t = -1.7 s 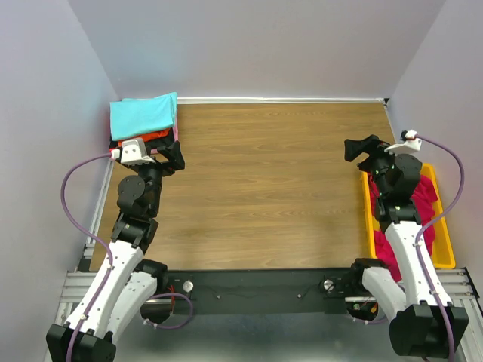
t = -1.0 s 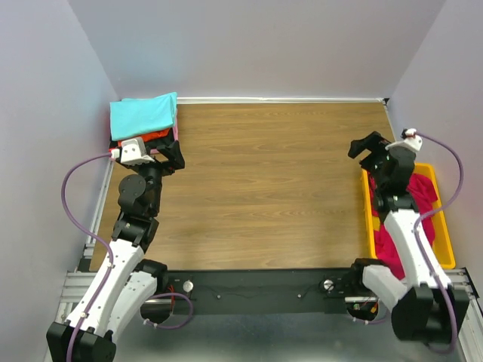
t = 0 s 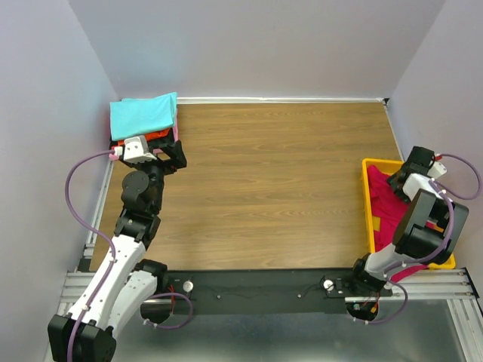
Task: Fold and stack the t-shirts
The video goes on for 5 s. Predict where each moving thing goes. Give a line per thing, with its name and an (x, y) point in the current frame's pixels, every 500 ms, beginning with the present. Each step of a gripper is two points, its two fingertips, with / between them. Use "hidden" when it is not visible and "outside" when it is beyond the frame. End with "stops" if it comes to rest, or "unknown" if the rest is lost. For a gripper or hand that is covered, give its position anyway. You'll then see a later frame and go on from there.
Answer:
red t-shirt: (401, 221) (399, 204) (388, 152) (352, 99) (258, 136) (279, 160) (285, 164) stops
robot's left gripper: (152, 147)/(178, 140) (148, 147)/(175, 140) (147, 147)/(174, 140) (146, 148)/(173, 141) (145, 150)/(172, 142) (162, 154)/(187, 147) (196, 168)/(220, 166) (222, 195)/(240, 195) (229, 196)/(241, 196) (238, 196)/(238, 196) (237, 195)/(237, 195)
robot's right gripper: (394, 186)/(404, 198) (410, 168)/(410, 168) (418, 99)/(418, 99) (361, 50)/(361, 50) (280, 79)/(280, 79) (312, 134)/(331, 144) (275, 157)/(292, 159) (269, 166)/(285, 167) (267, 167)/(283, 168) (255, 171)/(269, 170) (252, 173)/(264, 171)

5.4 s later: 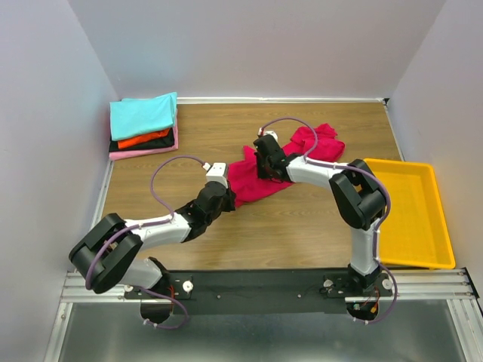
red t-shirt: (285, 164) (284, 158) (263, 154) (246, 158) (247, 173) (254, 168) (261, 164) (261, 154) (257, 138) (260, 152) (261, 165)
robot's left gripper: (235, 194)/(235, 194) (226, 170)/(226, 170) (180, 135)/(180, 135) (137, 149)/(137, 149) (159, 160)/(159, 160) (144, 137)/(144, 137) (98, 137)/(98, 137) (150, 102)/(150, 102) (138, 81)/(138, 81) (84, 114)/(84, 114) (72, 119)/(72, 119)
robot's right gripper: (261, 173)/(261, 173) (270, 152)/(270, 152) (316, 113)/(316, 113) (361, 98)/(361, 98) (348, 143)/(348, 143) (375, 105)/(375, 105) (427, 71)/(427, 71) (381, 49)/(381, 49) (364, 37)/(364, 37) (436, 36)/(436, 36) (446, 12)/(446, 12)

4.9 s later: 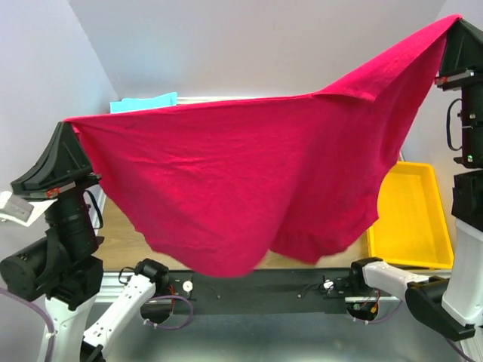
red t-shirt: (263, 164) (254, 168) (255, 179) (255, 179) (255, 179) (261, 176) (275, 170) stops
robot's left gripper: (64, 122)/(64, 122) (138, 88)/(138, 88) (142, 84)/(170, 76) (164, 136)/(189, 129) (189, 154)/(212, 150) (202, 164)/(222, 162) (213, 166)/(232, 164) (219, 168)/(236, 166) (215, 168)/(234, 165) (187, 193)/(204, 182) (177, 216)/(188, 202)
robot's right gripper: (452, 14)/(452, 14) (363, 38)/(363, 38) (306, 75)/(330, 79) (296, 124)/(317, 129) (288, 144)/(308, 149) (294, 136)/(313, 143) (304, 128)/(322, 137) (305, 128)/(322, 137) (305, 129)/(322, 138) (311, 123)/(330, 132) (323, 132)/(340, 143)

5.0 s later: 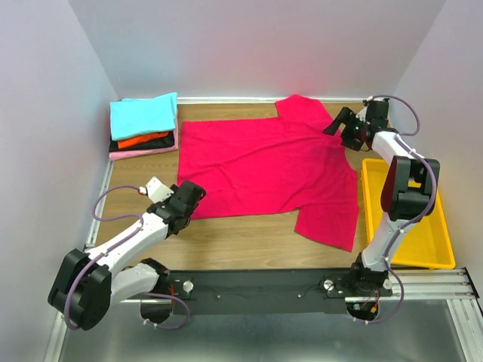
red t-shirt: (275, 170) (275, 170) (275, 170) (275, 170) (273, 167) (272, 165) (272, 164) (272, 163) (271, 159) stops
robot's left gripper: (177, 216)/(188, 202) (176, 224)/(187, 211) (177, 220)/(184, 212) (183, 212)/(183, 212) (178, 186)/(178, 186) (166, 172)/(166, 172) (166, 162)/(166, 162) (170, 164)/(170, 164) (168, 154)/(168, 154) (162, 143)/(162, 143) (163, 143)/(163, 143)
robot's right gripper: (323, 132)/(340, 143) (328, 135)/(343, 146) (330, 133)/(345, 145) (331, 133)/(346, 145) (310, 132)/(327, 142) (299, 153)/(319, 160) (308, 178)/(330, 187) (312, 196)/(334, 204) (306, 181)/(328, 188) (311, 177)/(333, 185) (319, 209)/(338, 217)

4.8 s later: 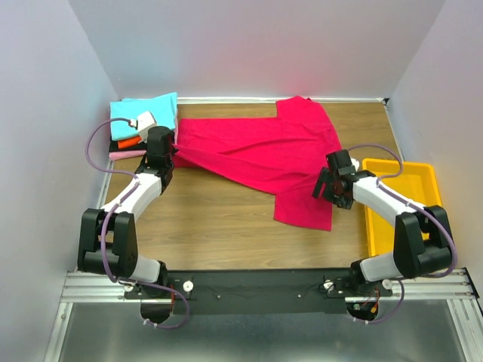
red t-shirt: (271, 155) (271, 155) (271, 155) (271, 155) (271, 155) (270, 155) (268, 154) (263, 155) (258, 155) (257, 152) (257, 149)
robot's left gripper: (162, 143)/(162, 143) (163, 142)/(163, 142) (162, 142)/(162, 142) (161, 143)/(161, 143) (161, 143)/(161, 143) (160, 144)/(160, 144) (158, 148)/(158, 148) (155, 162)/(155, 162) (156, 166)/(156, 166) (159, 170)/(159, 170) (160, 173)/(160, 173)
robot's right gripper: (316, 197)/(338, 205) (319, 216)/(335, 223) (317, 221)/(330, 227) (319, 220)/(333, 227) (321, 224)/(330, 229) (323, 220)/(323, 220) (330, 194)/(330, 194) (333, 194)/(333, 194) (329, 184)/(329, 184) (325, 152)/(325, 152) (322, 134)/(322, 134)

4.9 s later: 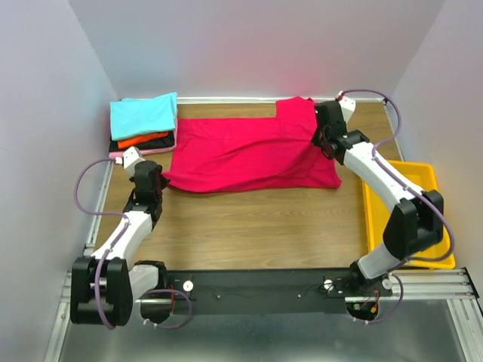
robot's left gripper: (158, 173)/(158, 173) (162, 174)/(162, 174) (170, 182)/(170, 182) (174, 191)/(174, 191) (172, 187)/(172, 187) (169, 176)/(169, 176) (174, 168)/(174, 168) (174, 162)/(174, 162) (173, 157)/(173, 157) (161, 156)/(178, 146) (170, 157)/(189, 149)
robot's right gripper: (321, 138)/(321, 138) (330, 136)/(330, 136) (347, 161)/(347, 161) (357, 171)/(357, 171) (349, 166)/(349, 166) (337, 146)/(337, 146) (339, 137)/(339, 137) (340, 135)/(340, 135) (343, 133)/(343, 133) (330, 119)/(350, 127) (315, 157)/(327, 162)

